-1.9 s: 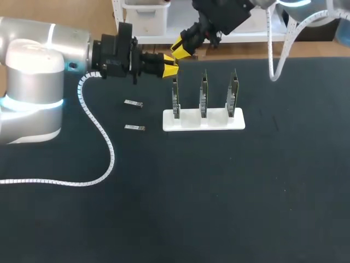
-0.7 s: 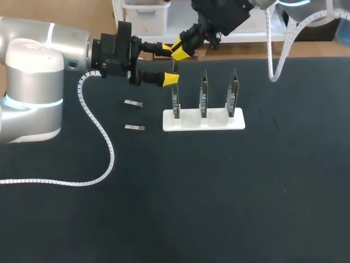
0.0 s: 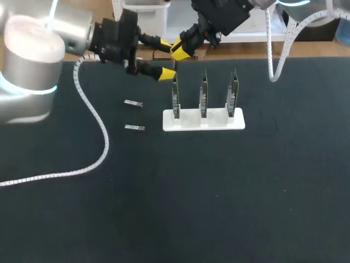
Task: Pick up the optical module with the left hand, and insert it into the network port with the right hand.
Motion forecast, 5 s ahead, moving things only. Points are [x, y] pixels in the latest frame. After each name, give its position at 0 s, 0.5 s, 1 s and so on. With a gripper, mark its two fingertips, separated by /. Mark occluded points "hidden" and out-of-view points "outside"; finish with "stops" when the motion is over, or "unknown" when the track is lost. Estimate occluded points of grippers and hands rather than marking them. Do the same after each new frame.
small metal optical module: [176, 64] [176, 64] [176, 64] [176, 67] [177, 70] [178, 73] [177, 74] [175, 73] [175, 71] [174, 68] [175, 71]
robot's left gripper: [171, 49]/[172, 73] [152, 46]/[152, 68] [146, 45]/[147, 66] stops
robot's right gripper: [175, 56]/[174, 52] [175, 56]/[174, 52] [175, 56]/[174, 52] [175, 56]/[174, 52] [177, 66]/[176, 63] [175, 63]/[174, 60] [174, 66]/[173, 63] [174, 64]/[173, 61] [173, 62]/[172, 59] [170, 57]/[168, 54] [170, 63]/[169, 60]

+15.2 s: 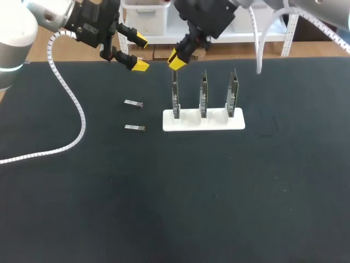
small metal optical module: [174, 75] [175, 79] [175, 83] stops
robot's right gripper: [172, 66]/[171, 63] [172, 70]/[172, 68] [171, 76]/[171, 73] [173, 77]/[172, 72] [175, 75]/[171, 56] [173, 70]/[171, 61] [172, 67]/[172, 67] [174, 75]/[174, 75] [173, 74]/[173, 74] [174, 79]/[174, 79] [173, 73]/[173, 72]

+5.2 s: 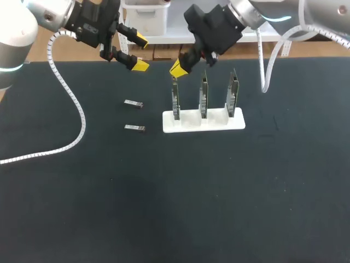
robot's right gripper: [173, 73]/[173, 73] [174, 77]/[174, 77] [174, 74]/[174, 74] [174, 77]/[174, 76] [173, 74]/[173, 74] [173, 77]/[173, 77] [173, 78]/[173, 78] [176, 65]/[176, 65] [201, 63]/[200, 63] [218, 64]/[218, 64] [221, 68]/[219, 55]

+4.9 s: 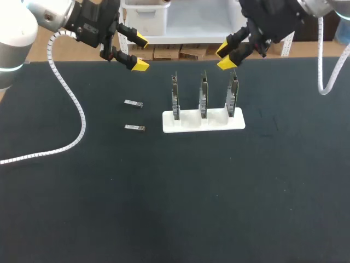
robot's left gripper: [146, 45]/[146, 66] [146, 45]/[146, 66] [146, 45]/[146, 66] [146, 45]/[146, 66] [143, 45]/[144, 67] [124, 47]/[122, 70] [116, 67]/[116, 90] [112, 69]/[112, 92] [112, 74]/[114, 97] [104, 99]/[102, 126] [119, 101]/[114, 127]
robot's right gripper: [221, 65]/[220, 55] [232, 77]/[226, 53] [241, 74]/[234, 53] stops

